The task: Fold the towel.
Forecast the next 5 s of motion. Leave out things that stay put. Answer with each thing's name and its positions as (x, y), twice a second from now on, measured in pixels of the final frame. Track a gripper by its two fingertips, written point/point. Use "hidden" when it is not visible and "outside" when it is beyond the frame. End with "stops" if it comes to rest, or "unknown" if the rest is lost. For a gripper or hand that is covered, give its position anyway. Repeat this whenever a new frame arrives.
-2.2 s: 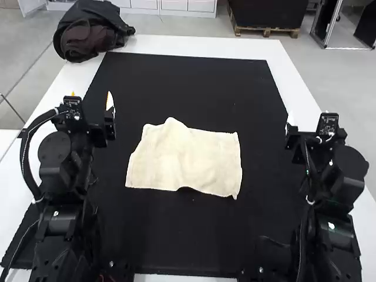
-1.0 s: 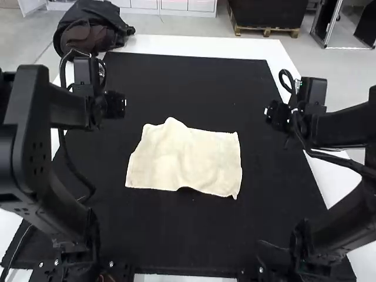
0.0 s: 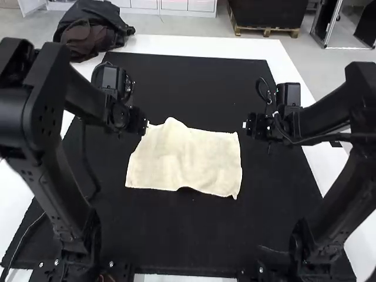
cream towel: (184, 159) (184, 159) (184, 159) (184, 159) (185, 158) (185, 158) (185, 156) (184, 157) (183, 159) (182, 162) (181, 167)
robot's left gripper: (125, 117)/(147, 121) (130, 125)/(151, 128) (133, 124)/(153, 128) (134, 126)/(153, 129) (138, 134)/(149, 135) (145, 134)/(145, 134) (145, 132)/(145, 132) (143, 124)/(143, 124) (136, 122)/(136, 122) (133, 128)/(133, 128) (126, 141)/(126, 141)
robot's right gripper: (246, 123)/(266, 123) (238, 131)/(257, 131) (235, 134)/(253, 133) (228, 139)/(246, 137) (236, 139)/(244, 137) (235, 137)/(235, 137) (234, 136)/(234, 136) (239, 129)/(239, 129) (239, 127)/(239, 127) (240, 136)/(240, 136) (241, 150)/(241, 150)

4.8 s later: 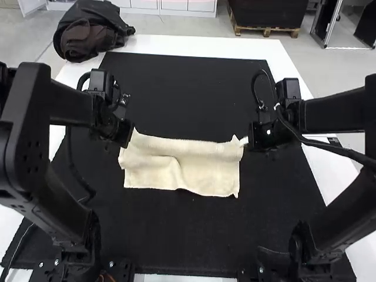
cream towel: (182, 165) (180, 171) (179, 176) (178, 177) (177, 177) (177, 177) (177, 177) (177, 177) (178, 178) (178, 178) (189, 175)
robot's left gripper: (129, 136)/(129, 136) (125, 143)/(125, 143) (125, 156)/(125, 156) (111, 148)/(133, 161) (104, 143)/(127, 155) (101, 132)/(125, 143) (98, 129)/(123, 140) (97, 124)/(122, 135) (97, 124)/(123, 133) (97, 124)/(123, 132) (97, 122)/(123, 129)
robot's right gripper: (242, 140)/(242, 140) (241, 157)/(241, 157) (241, 164)/(241, 164) (239, 163)/(250, 160) (238, 159)/(251, 157) (234, 160)/(248, 160) (233, 161)/(249, 161) (232, 168)/(248, 167) (225, 170)/(240, 168) (231, 176)/(232, 176) (245, 159)/(245, 159)

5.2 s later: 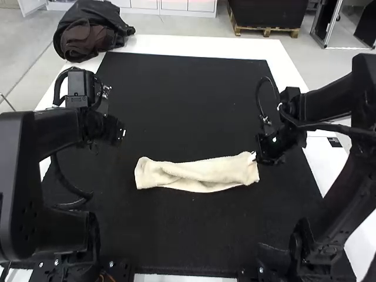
cream towel: (197, 173) (192, 170) (184, 167) (177, 165) (170, 165) (166, 166) (162, 168) (158, 172) stops
robot's left gripper: (97, 121)/(123, 128) (97, 118)/(123, 125) (97, 116)/(123, 123) (97, 118)/(123, 124) (97, 116)/(123, 121) (97, 119)/(123, 124) (97, 118)/(123, 123) (97, 118)/(123, 122) (96, 115)/(122, 119) stops
robot's right gripper: (251, 159)/(251, 159) (233, 141)/(233, 141) (204, 128)/(204, 128) (184, 126)/(184, 126) (166, 135)/(166, 135) (153, 143)/(153, 143) (147, 141)/(151, 140) (148, 141)/(149, 140) (150, 146)/(150, 146) (149, 156)/(149, 156) (145, 177)/(145, 177)

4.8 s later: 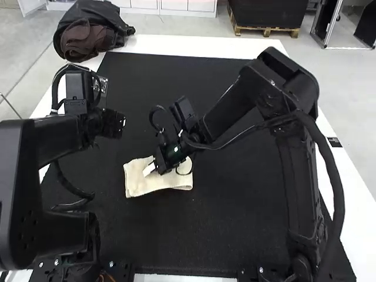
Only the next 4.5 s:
robot's left gripper: (96, 112)/(122, 117) (95, 110)/(122, 114) (91, 88)/(119, 92) (97, 40)/(128, 46) (84, 11)/(120, 16) (58, 29)/(101, 36) (60, 33)/(102, 42) (84, 80)/(116, 84) (99, 115)/(127, 116) (100, 119)/(127, 119)
robot's right gripper: (144, 169)/(144, 169) (145, 179)/(145, 179) (147, 125)/(147, 125) (205, 20)/(205, 20) outside (324, 29)/(324, 29) (305, 43)/(349, 26) (276, 96)/(307, 92) (266, 132)/(295, 126) (265, 135)/(294, 126)

